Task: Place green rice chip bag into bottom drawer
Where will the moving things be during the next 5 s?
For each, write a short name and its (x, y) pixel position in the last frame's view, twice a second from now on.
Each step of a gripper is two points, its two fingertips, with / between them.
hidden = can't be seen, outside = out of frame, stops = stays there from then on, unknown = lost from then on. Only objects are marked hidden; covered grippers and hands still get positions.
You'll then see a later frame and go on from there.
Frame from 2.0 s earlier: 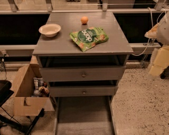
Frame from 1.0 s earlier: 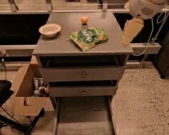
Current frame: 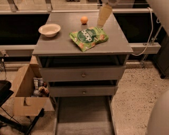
green rice chip bag: (89, 38) (89, 38) (89, 38) (89, 38) (89, 38) (89, 38) (89, 39) (89, 39) (94, 36) (101, 31) (112, 23)
robot gripper with yellow fingers: (99, 27)/(99, 0) (98, 32)/(95, 2) (96, 38)/(91, 9) (95, 44)/(86, 19) (93, 46)/(84, 25) (91, 46)/(84, 31) (90, 46)/(84, 35) (90, 46)/(85, 35) (93, 42)/(89, 32) (98, 36)/(95, 26) (106, 28)/(105, 17)

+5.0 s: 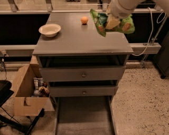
green rice chip bag: (112, 23) (122, 36) (120, 52) (118, 65) (117, 76) (117, 88) (114, 109) (109, 117) (105, 118) (101, 117) (96, 116)
robot gripper with yellow fingers: (106, 28)/(105, 17) (115, 41)/(115, 29) (114, 55)/(115, 45) (113, 68)/(114, 58) (112, 79)/(113, 70) (111, 90)/(113, 82) (108, 109)/(110, 102) (104, 117)/(106, 110) (100, 118)/(102, 112) (97, 117)/(98, 111) (91, 116)/(93, 110)

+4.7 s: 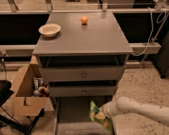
green rice chip bag: (100, 116) (94, 115) (87, 115) (83, 114) (82, 113) (81, 114) (76, 117) stops
robot gripper with yellow fingers: (95, 117)/(97, 110) (89, 116)/(91, 110) (83, 115)/(85, 110) (79, 115)/(80, 110) (78, 113)/(80, 109) (78, 115)/(81, 107) (76, 121)/(84, 102) (78, 124)/(85, 103) (85, 130)/(90, 107) (93, 134)/(96, 112) (100, 134)/(101, 116)

